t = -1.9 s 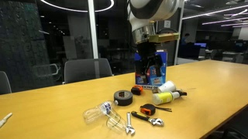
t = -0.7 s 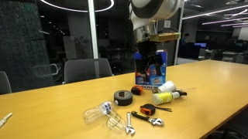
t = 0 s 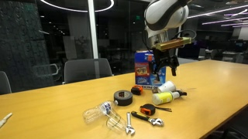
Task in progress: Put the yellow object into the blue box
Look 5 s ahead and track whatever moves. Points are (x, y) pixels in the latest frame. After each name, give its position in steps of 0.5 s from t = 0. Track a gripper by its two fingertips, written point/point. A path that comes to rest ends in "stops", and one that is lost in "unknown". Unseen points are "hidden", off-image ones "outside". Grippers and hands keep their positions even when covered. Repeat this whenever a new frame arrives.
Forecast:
spray bottle with yellow label: (167, 97) (167, 97) (167, 97) (167, 97) (170, 98) (177, 100) (180, 102) (189, 93) (198, 68) (192, 46) (182, 40)
gripper: (174, 76)/(159, 81) (177, 86)/(161, 90) (176, 89)/(160, 91) (170, 88)/(158, 88) (169, 98)/(162, 96) (170, 105)/(167, 103) (169, 106)/(168, 104) (176, 100)/(175, 99) (190, 74)/(188, 74) (184, 52)/(181, 53) (177, 46)/(174, 47)

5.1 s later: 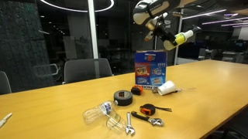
spray bottle with yellow label: (180, 39) (174, 40) (171, 39) (168, 37) (166, 37) (165, 42) (164, 46) hidden hidden hidden hidden
blue cardboard box: (151, 70) (151, 70) (150, 70) (150, 70) (151, 70) (151, 70) (151, 70) (156, 70) stops
white paper cup: (167, 88) (167, 88) (167, 88) (167, 88) (167, 88) (167, 88) (167, 89) (172, 97) (172, 103) stops
gripper: (177, 45)/(173, 46) (174, 45)/(169, 46) (168, 48)/(163, 49) (168, 44)/(163, 45) (169, 40)/(164, 41) (168, 46)/(163, 47) (168, 48)/(163, 50) (168, 46)/(162, 48) (168, 45)/(161, 49) (174, 24)/(163, 32) (173, 4)/(157, 14)

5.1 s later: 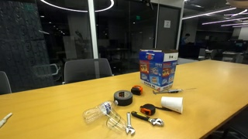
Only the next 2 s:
gripper: outside/(154, 9) outside (161, 5)/(138, 7) (169, 24)/(146, 28) (175, 34)/(152, 38)

